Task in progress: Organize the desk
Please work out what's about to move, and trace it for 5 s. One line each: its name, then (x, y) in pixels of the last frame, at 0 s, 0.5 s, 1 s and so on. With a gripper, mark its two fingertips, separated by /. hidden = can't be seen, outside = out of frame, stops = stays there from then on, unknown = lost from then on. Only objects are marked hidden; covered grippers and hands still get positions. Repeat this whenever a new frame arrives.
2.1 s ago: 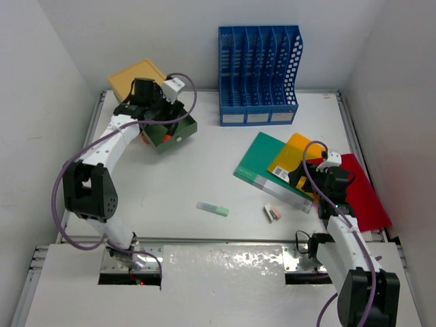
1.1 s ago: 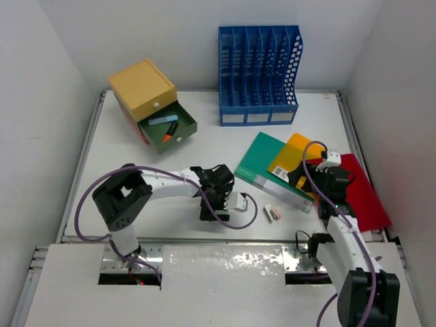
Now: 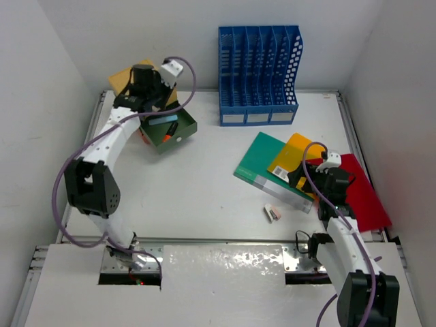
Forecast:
green drawer: (168, 127) (168, 127) (168, 127) (168, 127) (161, 120) (158, 117) stops
robot's left gripper: (163, 93)/(167, 96) (159, 109)/(175, 120) (134, 58)/(158, 70) (112, 77)/(135, 80) (117, 76)/(138, 81) (119, 75)/(140, 81) stops
robot's right gripper: (289, 173)/(309, 176) (285, 173)/(305, 175) (233, 142)/(234, 142) (185, 133)/(185, 133) (170, 123)/(170, 123) (162, 126)/(163, 126) (161, 130)/(167, 126) (161, 126)/(168, 121) (163, 128)/(168, 125) stops

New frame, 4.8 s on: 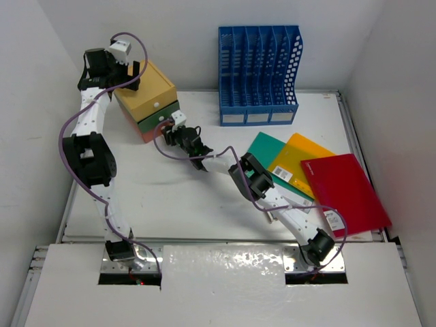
coral red drawer: (161, 128) (161, 128) (161, 128) (161, 128) (163, 131) (168, 137) stops
small pink stapler: (272, 213) (272, 213) (272, 213) (272, 213) (272, 213) (272, 213) (272, 213) (272, 213) (272, 213) (268, 211) (262, 206)
robot's left gripper: (121, 75)/(141, 81) (121, 75)/(141, 81) (121, 75)/(141, 81) (122, 75)/(142, 81) (122, 75)/(141, 81) (121, 75)/(141, 81) (121, 75)/(141, 81) (119, 76)/(141, 82) (123, 74)/(146, 84) (131, 84)/(153, 94) (162, 93)/(180, 109)
robot's right gripper: (163, 130)/(169, 127) (163, 130)/(168, 126) (162, 129)/(167, 126) (163, 128)/(165, 126) (167, 132)/(169, 131) (177, 146)/(180, 143) (189, 160)/(203, 146) (270, 190)/(276, 188) (275, 206)/(284, 204) (268, 210)/(276, 209) (262, 204)/(263, 204)

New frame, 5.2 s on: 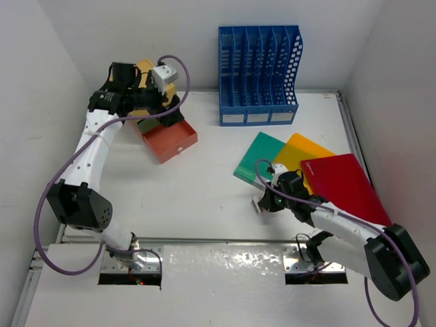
small pink stapler: (260, 204) (237, 193) (207, 179) (205, 178) (205, 177) (204, 177) (201, 179) (196, 176) (176, 130) (173, 134) (168, 141)
robot's left gripper: (170, 101)/(184, 118) (200, 161)/(199, 186) (204, 161)/(201, 186) (206, 169)/(202, 182) (204, 171)/(201, 183) (203, 173)/(201, 180) (200, 174)/(199, 181) (195, 175)/(194, 181) (173, 127)/(178, 132) (169, 131)/(175, 135) (162, 118)/(179, 131)
robot's right gripper: (261, 203)/(261, 203) (236, 184)/(236, 184) (209, 176)/(209, 175) (206, 175)/(207, 174) (206, 174)/(206, 173) (204, 174)/(204, 173) (208, 181)/(213, 173) (225, 189)/(231, 181) (252, 177)/(261, 172) stops

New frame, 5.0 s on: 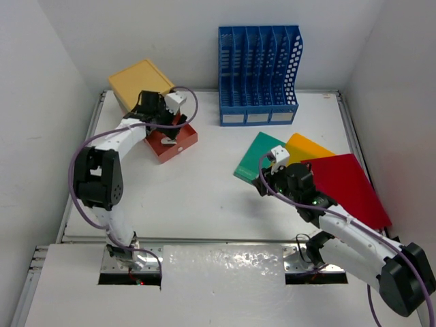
coral red drawer: (170, 138) (169, 138) (168, 137) (161, 128) stops
red folder: (345, 194) (345, 194) (345, 194) (345, 194) (345, 194) (345, 194) (345, 194) (346, 194) (349, 187) (344, 179) (324, 164)
yellow folder: (311, 170) (311, 170) (311, 170) (311, 170) (311, 170) (311, 170) (311, 170) (312, 170) (316, 167) (319, 164) (320, 163)
robot's left gripper: (162, 119)/(179, 132) (187, 158)/(188, 158) (177, 154)/(178, 156) (165, 134)/(169, 137) (158, 130)/(163, 133) (160, 130)/(166, 135) (174, 130)/(182, 136) (177, 122)/(184, 129) (173, 118)/(182, 125) stops
robot's right gripper: (252, 181)/(262, 175) (252, 185)/(261, 180) (252, 184)/(260, 179) (252, 186)/(260, 181) (256, 186)/(269, 180) (291, 168)/(315, 169) (309, 196)/(333, 191) (324, 215)/(342, 199) (332, 204)/(341, 196) (335, 191)/(335, 190) (321, 177)/(322, 177)

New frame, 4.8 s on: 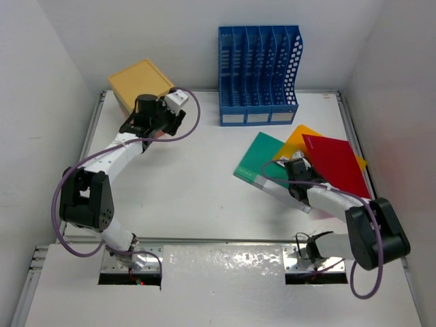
red folder: (337, 174) (309, 151) (280, 135) (254, 142) (236, 149) (230, 150) (223, 152) (217, 156) (230, 151) (246, 151) (277, 106)
robot's left gripper: (172, 115)/(181, 122) (177, 115)/(185, 122) (188, 113)/(197, 130) (192, 89)/(202, 114) (208, 103)/(209, 131) (209, 137)/(209, 137) (210, 145)/(210, 146) (210, 141)/(209, 143) (202, 101)/(212, 126) (165, 77)/(192, 91) (118, 76)/(150, 80)
robot's right gripper: (327, 183)/(328, 183) (312, 167)/(312, 167) (292, 156)/(293, 156) (270, 159)/(270, 159) (258, 168)/(258, 167) (254, 170)/(254, 169) (237, 160)/(246, 144) (226, 150)/(227, 148) (238, 147)/(239, 146) (255, 147)/(257, 146) (282, 105)/(284, 104)

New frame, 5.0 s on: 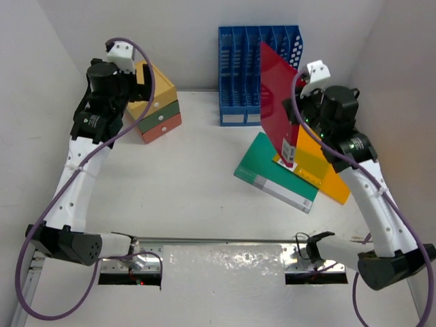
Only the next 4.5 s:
red folder: (280, 102) (290, 67) (290, 56) (289, 54) (282, 52) (280, 52) (279, 62) (278, 68) stops
robot's left gripper: (118, 77)/(150, 81) (121, 77)/(151, 82) (125, 80)/(154, 85) (124, 80)/(153, 85) (124, 79)/(153, 84) (125, 80)/(153, 86) (126, 82)/(154, 88) (128, 82)/(155, 89) (142, 88)/(168, 97) (232, 131)/(243, 146)
robot's right gripper: (284, 101)/(286, 100) (298, 54)/(301, 54) (293, 50)/(296, 49) (290, 48)/(292, 47) (282, 46)/(284, 46) (280, 49)/(282, 48) (276, 66)/(277, 66) (266, 88)/(285, 84) (286, 118)/(311, 115) (314, 173)/(335, 185)

